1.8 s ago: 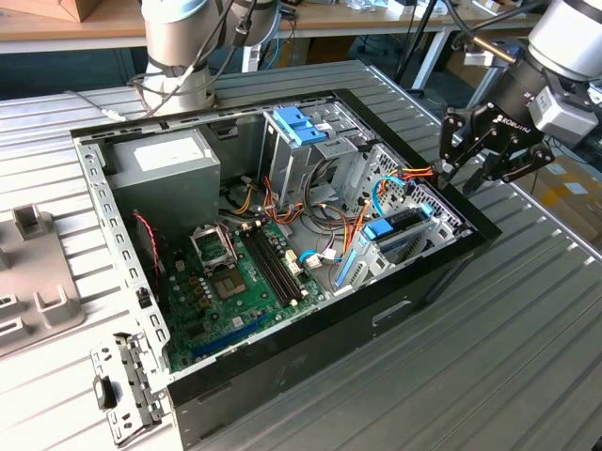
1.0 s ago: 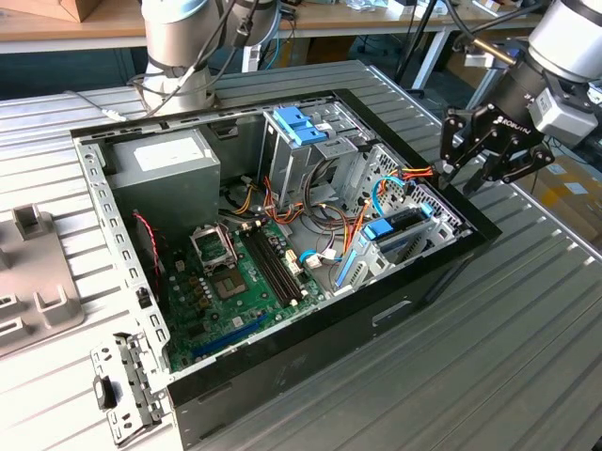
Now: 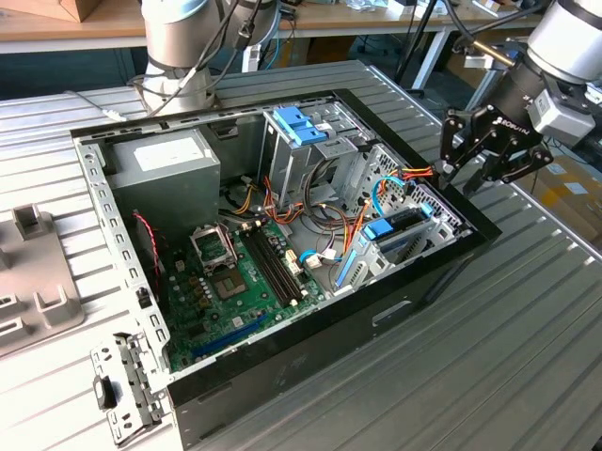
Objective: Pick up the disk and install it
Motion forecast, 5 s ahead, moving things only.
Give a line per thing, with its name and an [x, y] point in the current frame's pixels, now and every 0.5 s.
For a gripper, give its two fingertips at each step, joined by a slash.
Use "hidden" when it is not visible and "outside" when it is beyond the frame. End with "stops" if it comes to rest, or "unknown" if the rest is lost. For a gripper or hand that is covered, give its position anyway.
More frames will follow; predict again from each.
gripper: [445, 179]/[467, 187] [440, 174]/[462, 182] [433, 169]/[455, 176] [430, 167]/[452, 174] [428, 166]/[449, 173] [428, 167]/[449, 173] [432, 168]/[446, 172] [436, 169]/[441, 171] stops

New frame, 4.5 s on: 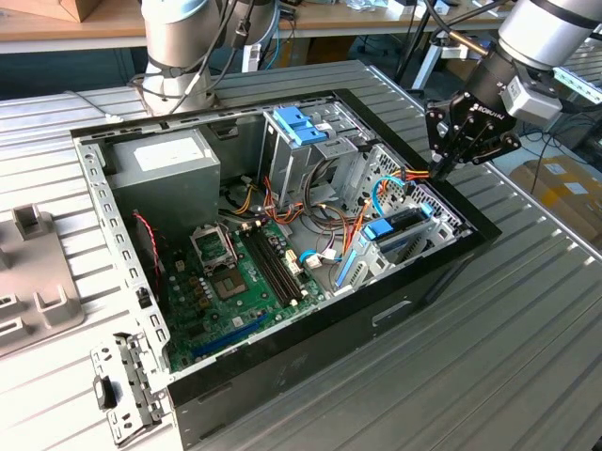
black SATA power connector with coloured wires: [433, 175] [434, 173] [434, 172] [433, 171] [428, 173] [423, 174] [419, 176] [419, 179] [418, 182] [418, 185] [417, 188]
gripper: [436, 169]/[442, 171] [437, 168]/[442, 170] [438, 165]/[444, 167] [435, 165]/[440, 166] [430, 165]/[435, 166] [425, 166]/[430, 168] [424, 169]/[429, 171] [423, 172]/[428, 174] [423, 174]/[427, 176] [423, 178]/[428, 180] [423, 181]/[428, 183]

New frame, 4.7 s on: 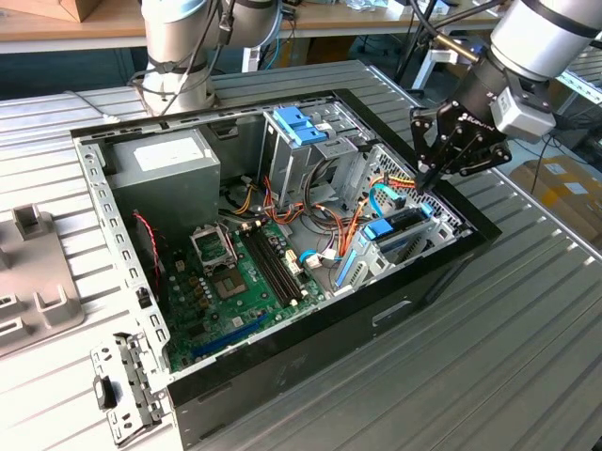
black SATA power connector with coloured wires: [418, 186] [416, 189] [414, 191] [413, 194] [412, 196] [412, 197] [411, 199] stops
gripper: [423, 179]/[428, 181] [423, 182]/[428, 184] [421, 185]/[426, 187] [418, 188]/[423, 189] [417, 190]/[421, 191] [416, 195]/[421, 197] stops

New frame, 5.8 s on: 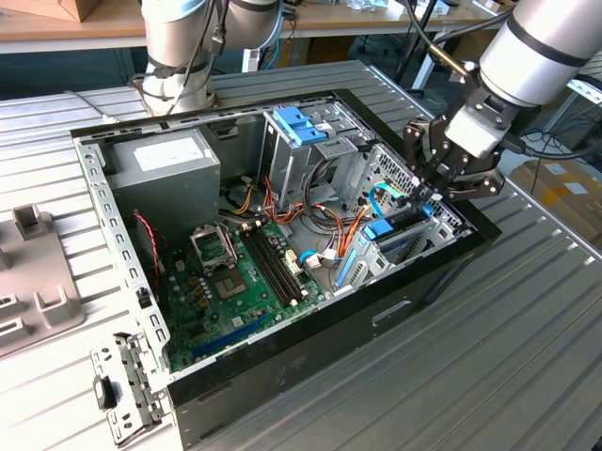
gripper: [419, 196]/[423, 199] [418, 196]/[422, 199] [416, 197]/[420, 200] [413, 198]/[417, 202] [411, 200]/[415, 203] [409, 201]/[413, 204] [408, 201]/[412, 205] [409, 201]/[412, 205] [412, 201]/[415, 204] stops

